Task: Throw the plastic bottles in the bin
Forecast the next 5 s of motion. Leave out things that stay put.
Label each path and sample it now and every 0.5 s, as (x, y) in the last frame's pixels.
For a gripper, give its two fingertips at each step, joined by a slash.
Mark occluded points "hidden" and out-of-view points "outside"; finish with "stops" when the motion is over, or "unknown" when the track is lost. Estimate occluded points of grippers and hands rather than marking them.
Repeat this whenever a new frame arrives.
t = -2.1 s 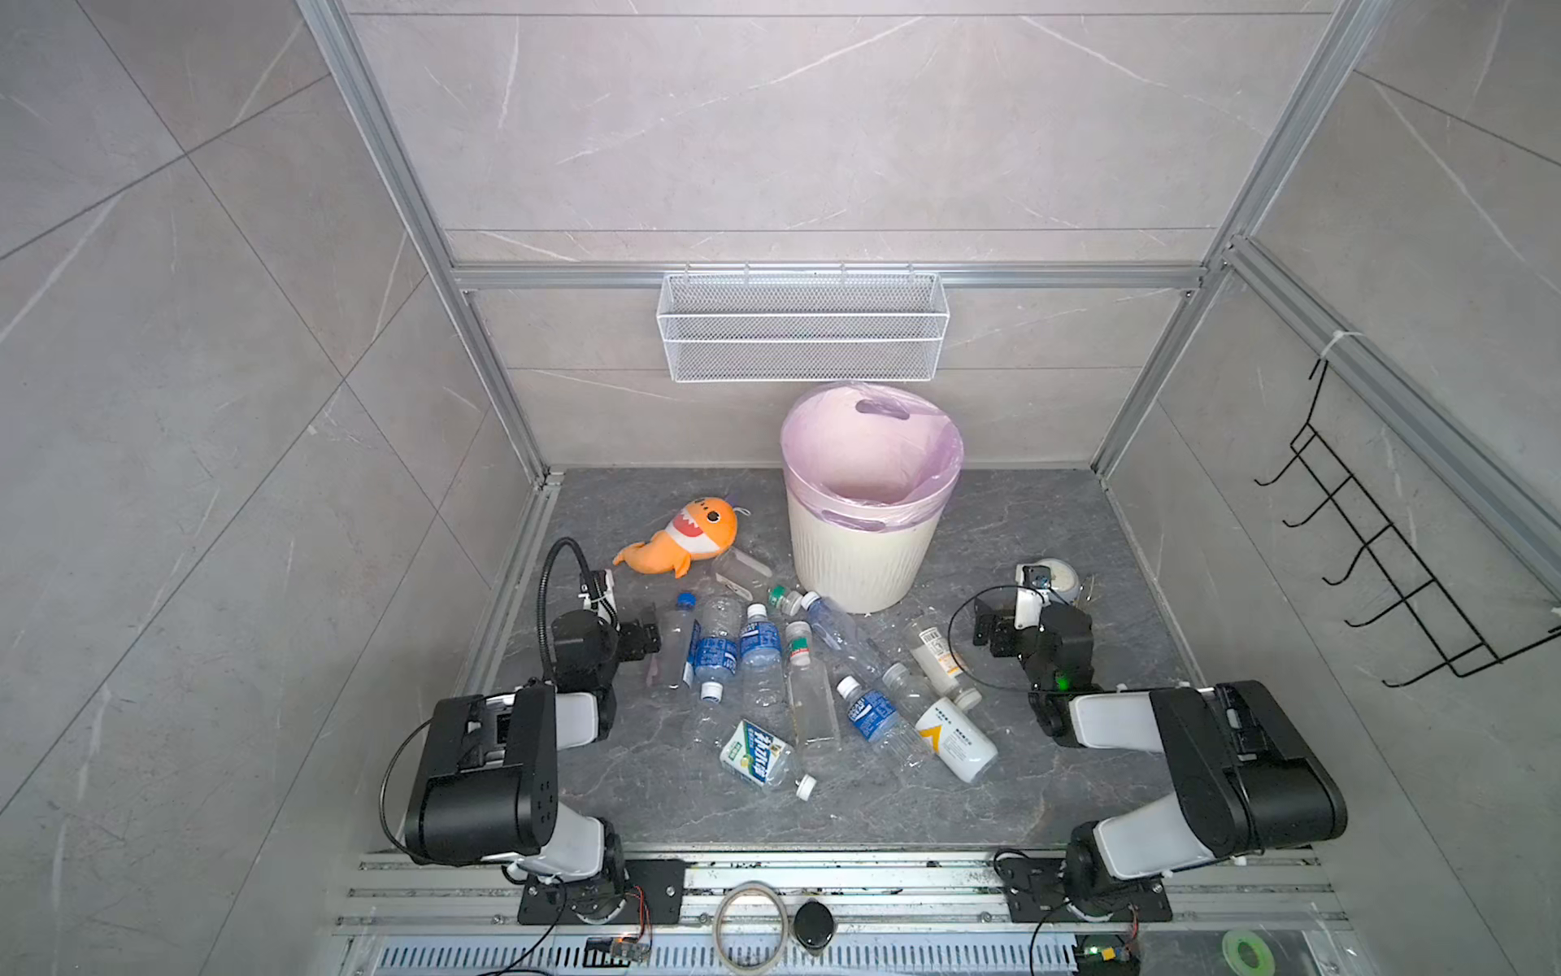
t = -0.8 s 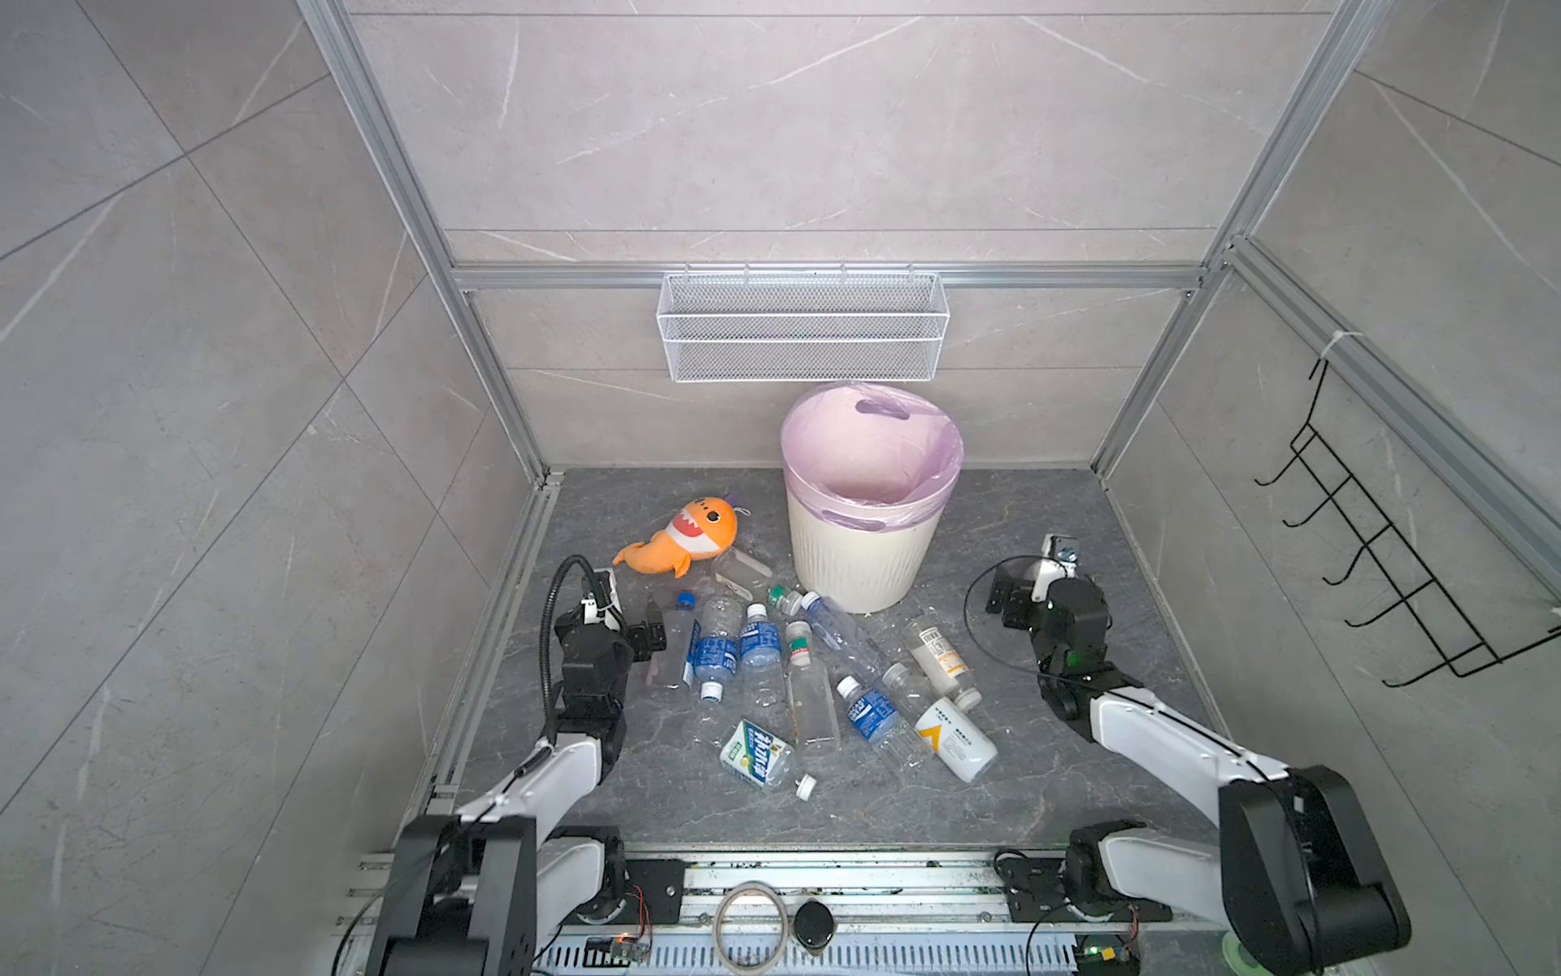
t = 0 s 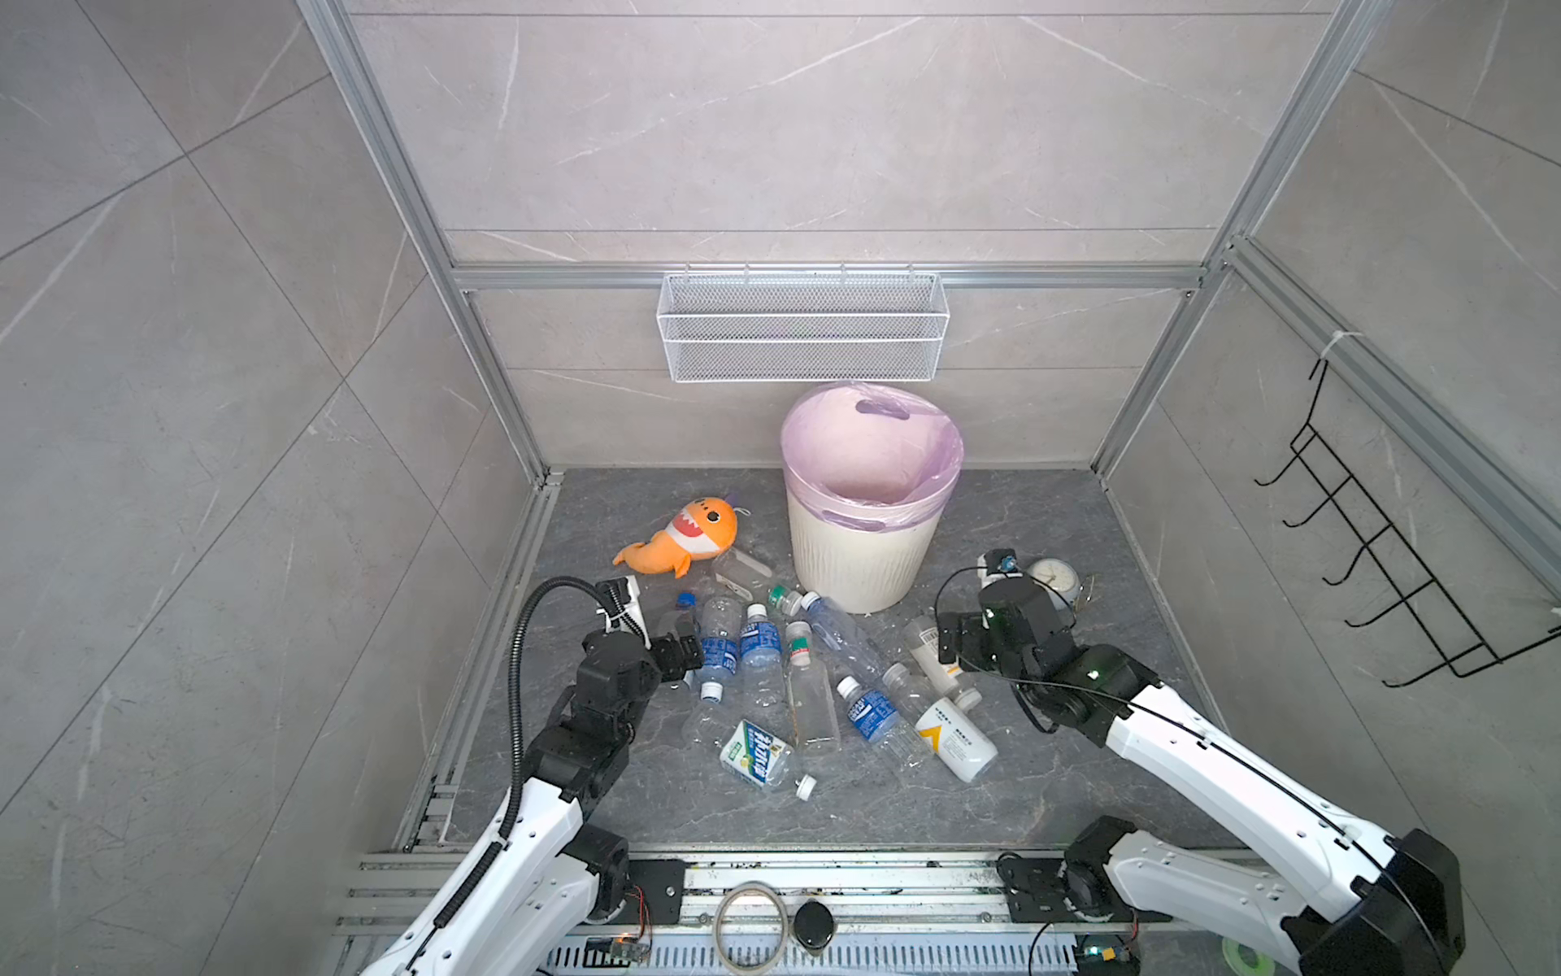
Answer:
clear bottle with green neck band: (810, 691) (810, 691) (810, 691) (810, 691) (810, 691) (810, 689) (812, 686) (835, 672) (898, 647) (939, 569) (934, 444)
left gripper: (698, 639)/(700, 664) (722, 656)/(722, 686) (722, 666)/(722, 695) (724, 673)/(724, 703) (724, 679)/(725, 708) (725, 681)/(727, 711) (727, 683)/(727, 712) (729, 685)/(729, 715) (734, 681)/(736, 710) stops
right gripper: (937, 617)/(939, 661) (863, 683)/(878, 727) (793, 693)/(812, 739) (776, 691)/(811, 728) (783, 692)/(827, 711) (789, 696)/(832, 701) (792, 698)/(834, 696) (818, 693)/(859, 684) (879, 677)/(923, 667) (914, 602)/(964, 595) (897, 459)/(939, 468)

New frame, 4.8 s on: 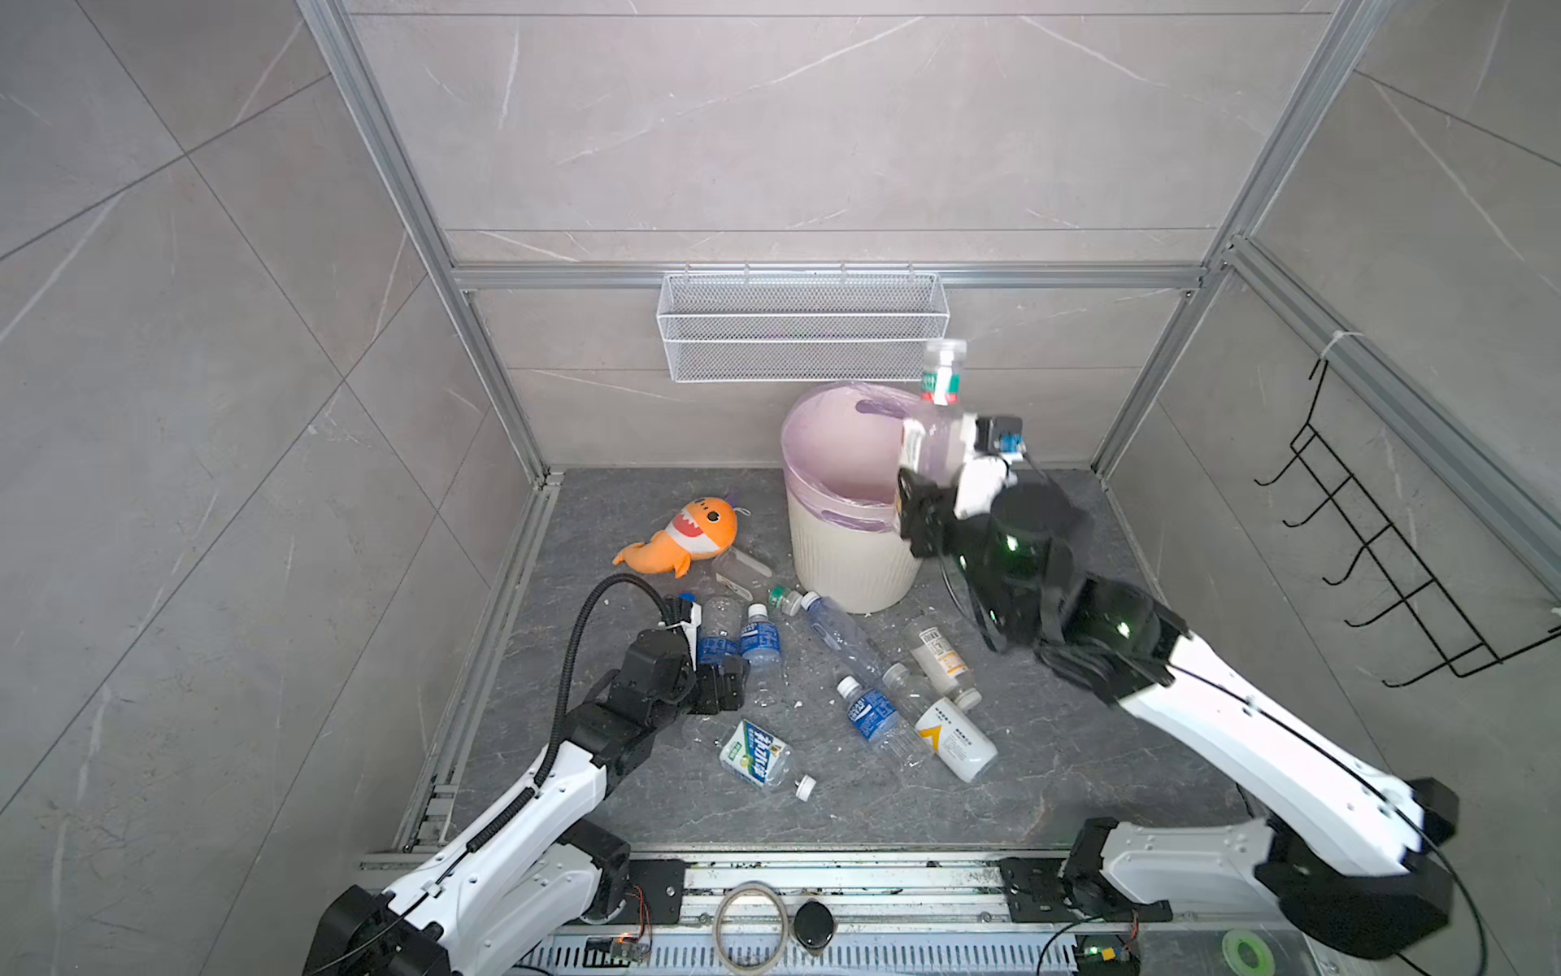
bottle with green and white label: (754, 754) (754, 754) (754, 754) (754, 754) (754, 754) (754, 754) (754, 754) (754, 754) (754, 752) (758, 749) (792, 728)
left gripper: (744, 673)/(744, 705) (744, 675)/(742, 707) (750, 676)/(748, 708) (756, 670)/(754, 702) (744, 638)/(741, 673) (732, 615)/(730, 654) (721, 615)/(719, 654) (716, 615)/(713, 654) (715, 615)/(712, 654) (721, 616)/(718, 655) (732, 623)/(728, 662)
right gripper: (902, 483)/(956, 478) (887, 410)/(904, 449) (868, 445)/(877, 500) (843, 553)/(862, 603) (802, 656)/(829, 700) (763, 738)/(798, 776) (739, 756)/(775, 788) (726, 765)/(764, 783) (729, 768)/(763, 758) (742, 769)/(769, 737) (781, 751)/(811, 718)

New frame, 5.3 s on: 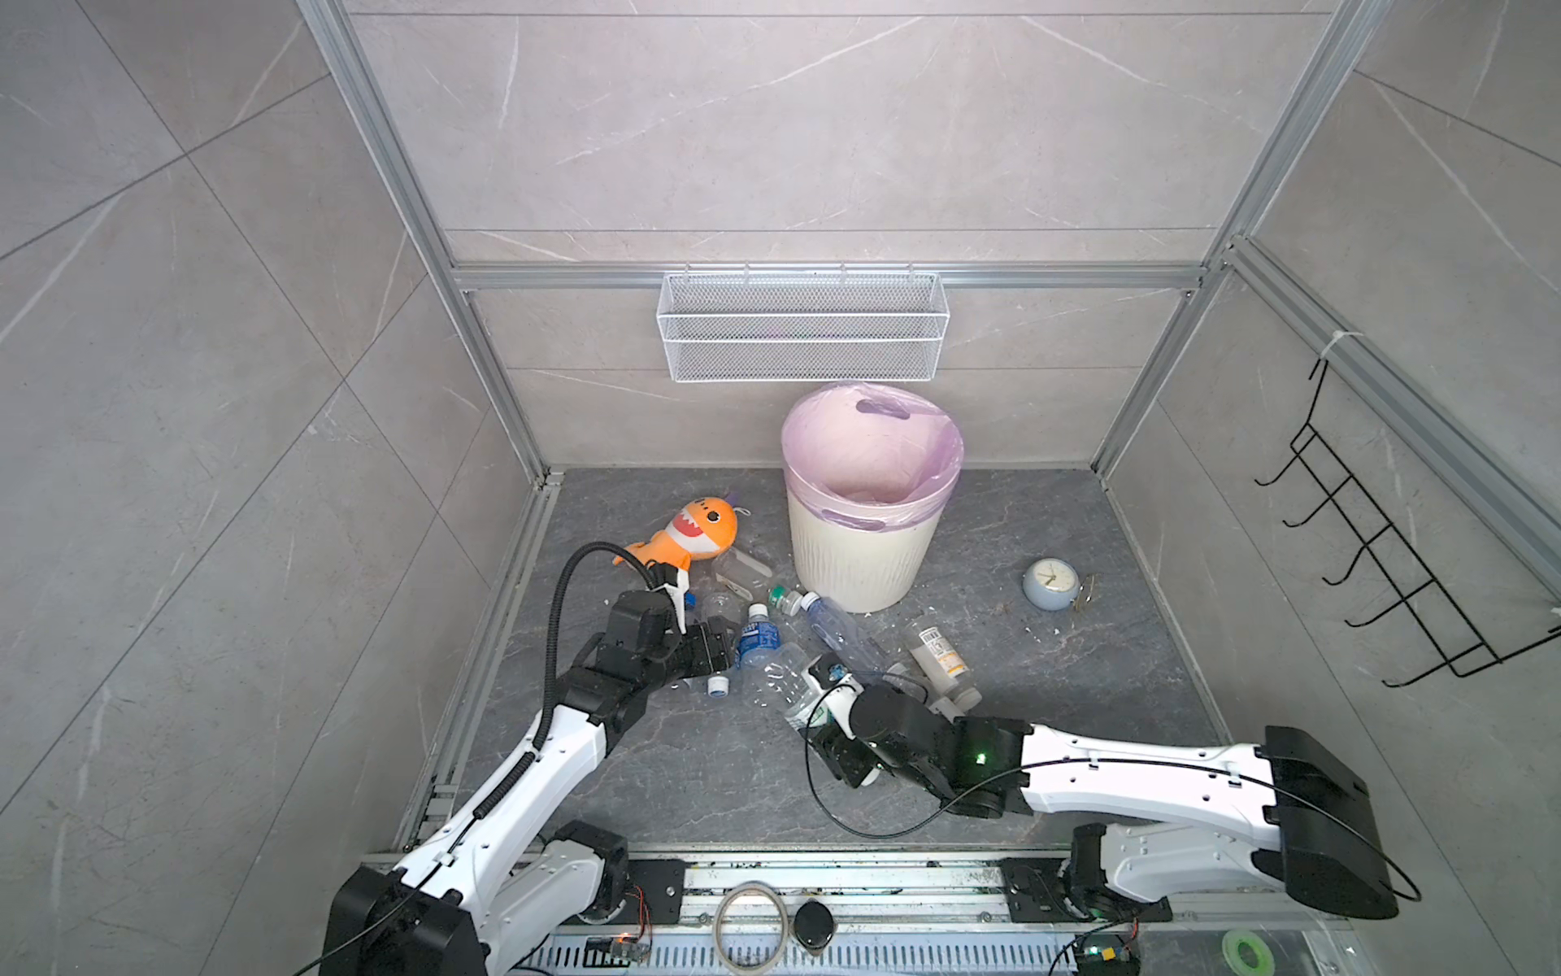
bottle with green and white label: (815, 715) (873, 678) (933, 634) (918, 445) (859, 424) hidden hidden hidden hidden hidden hidden
left gripper: (739, 627)/(734, 666) (768, 634)/(760, 673) (780, 635)/(772, 674) (783, 633)/(774, 673) (773, 642)/(765, 680) (759, 647)/(753, 684) (744, 647)/(741, 686) (716, 625)/(716, 665) (703, 617)/(703, 656) (690, 617)/(698, 655) (671, 619)/(698, 649)
right gripper: (807, 739)/(839, 705) (856, 702)/(895, 675) (908, 656)/(959, 636) (883, 450)/(935, 451) (871, 361)/(892, 400) (885, 409)/(894, 461) (900, 478)/(915, 527) (913, 528)/(932, 576) (917, 558)/(936, 605) stops

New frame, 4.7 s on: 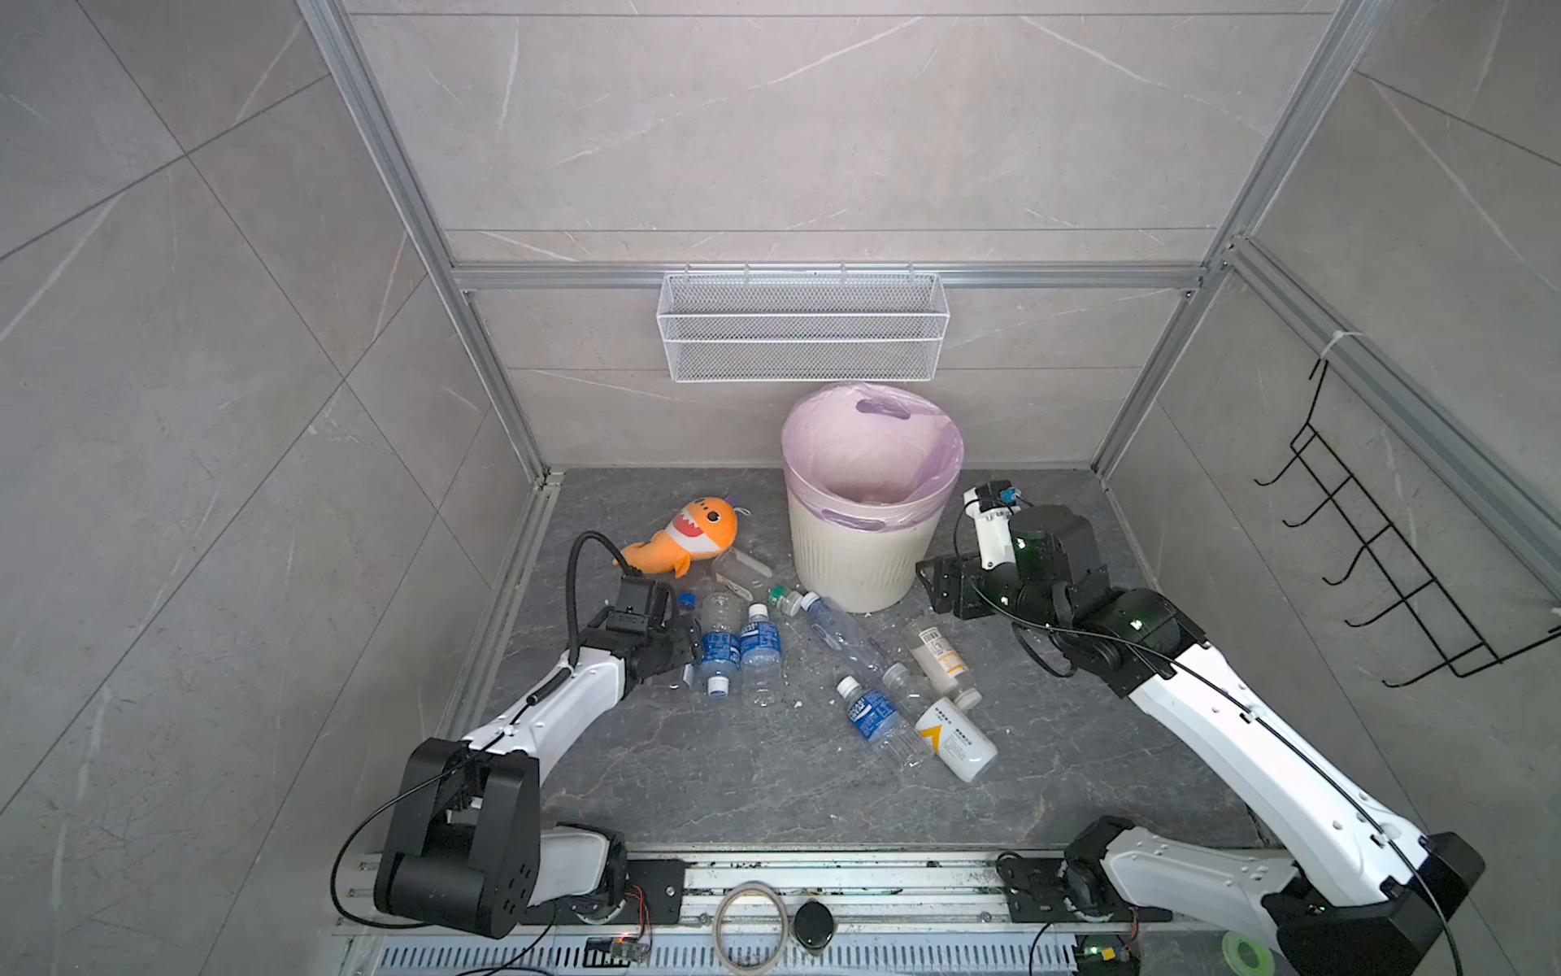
clear bottle with blue cap: (676, 642) (676, 642) (676, 642) (677, 638) (679, 635) (683, 629) (694, 612) (714, 581) (783, 488) (878, 479) (879, 500)
left gripper: (680, 617)/(698, 654) (666, 620)/(698, 647) (661, 627)/(698, 644) (662, 628)/(700, 645) (663, 629)/(703, 646) (666, 630)/(707, 647) (677, 634)/(719, 647) (691, 615)/(733, 627) (763, 505)/(794, 524) (884, 394)/(869, 444) (855, 434)/(836, 486)
right gripper: (917, 564)/(934, 610) (917, 564)/(934, 610) (915, 564)/(934, 610) (918, 573)/(938, 620) (922, 583)/(941, 629) (925, 592)/(945, 639) (930, 600)/(950, 647) (932, 604)/(951, 651) (933, 604)/(952, 651) (937, 601)/(957, 650) (941, 613)/(963, 661)

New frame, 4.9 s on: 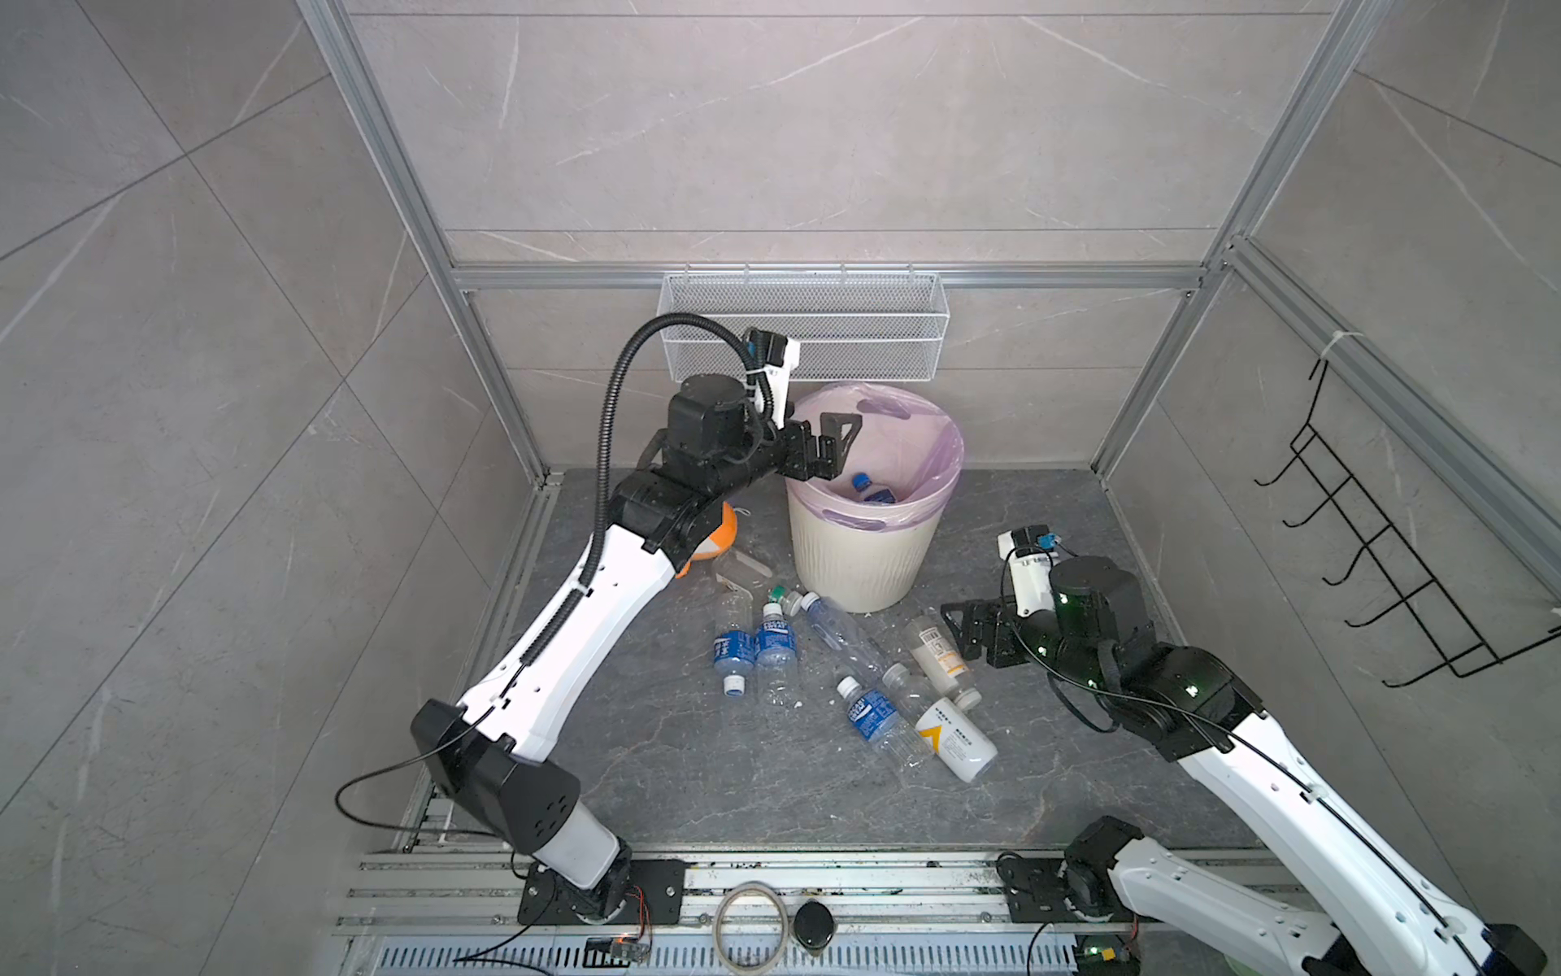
left gripper: (861, 417)/(842, 471) (829, 500)/(812, 548) (801, 570)/(787, 614) (790, 605)/(781, 647) (786, 628)/(779, 668) (783, 639)/(775, 677) (781, 646)/(774, 683) stops
right gripper: (941, 608)/(963, 656) (939, 633)/(959, 679) (937, 658)/(955, 700) (931, 683)/(950, 722) (923, 698)/(947, 733) (918, 713)/(952, 723) (913, 725)/(956, 715) (909, 730)/(955, 716) (907, 732)/(954, 717) (915, 730)/(961, 717) (926, 717)/(974, 707)

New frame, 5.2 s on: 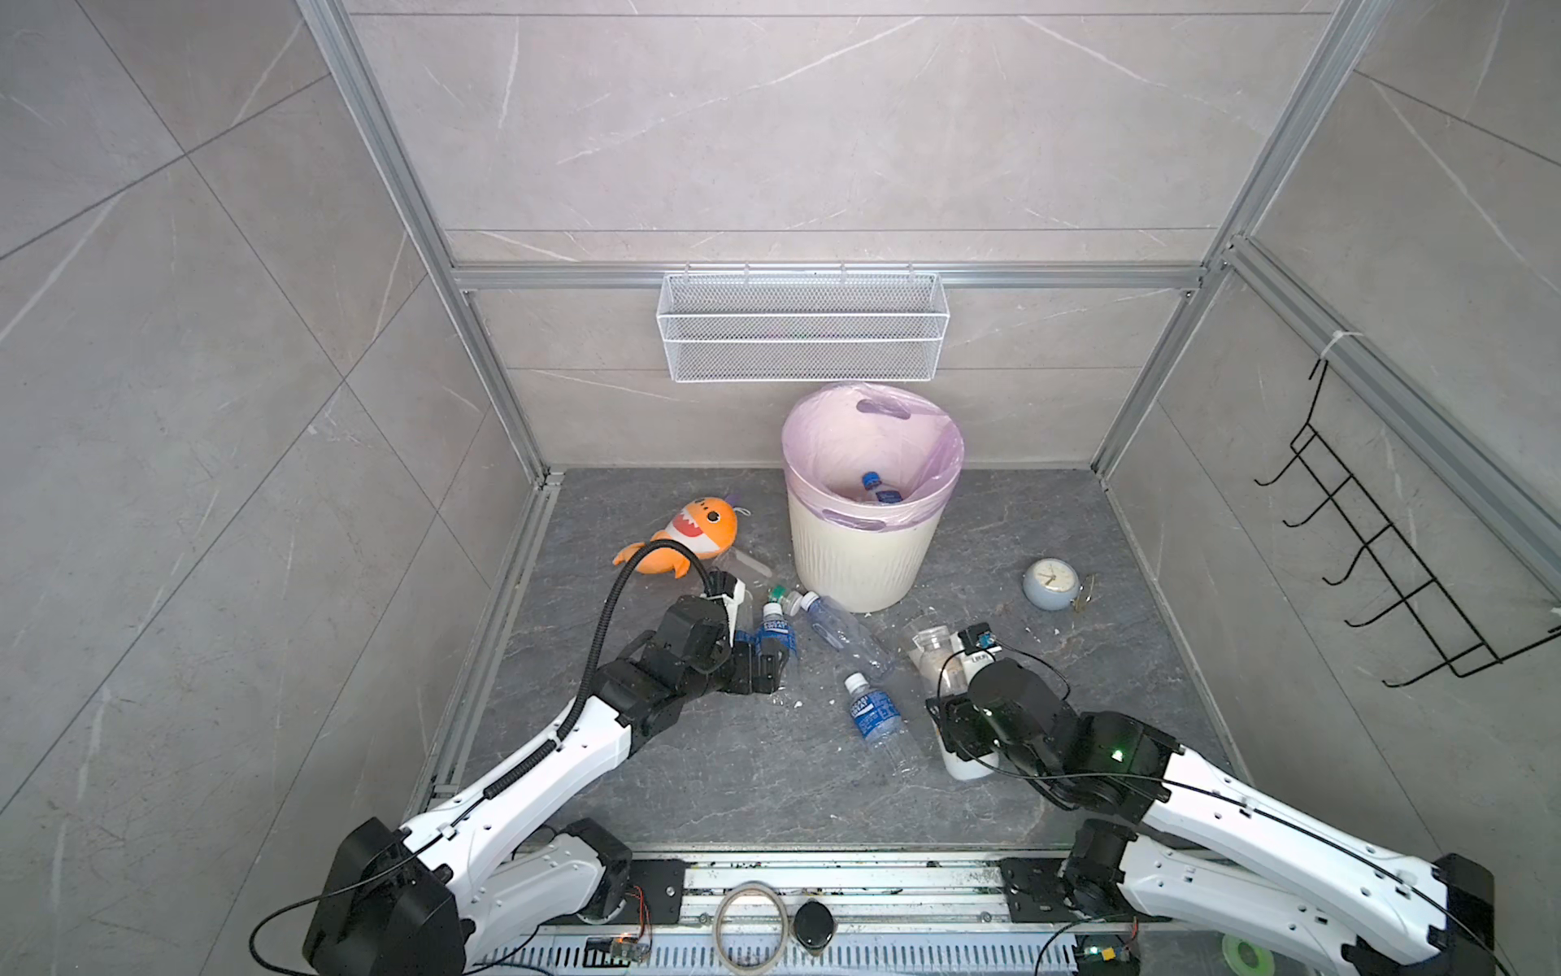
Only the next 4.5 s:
bottle with white and yellow label: (954, 705) (968, 676) (966, 634) (933, 540) (863, 476) (849, 505) stops
right gripper: (929, 712)/(978, 703) (940, 681)/(993, 674) (937, 638)/(995, 633) (901, 549)/(962, 548) (873, 404)/(887, 443) (889, 421)/(897, 474) (918, 504)/(930, 553) (936, 563)/(948, 612) (928, 597)/(942, 646) (927, 616)/(942, 665)

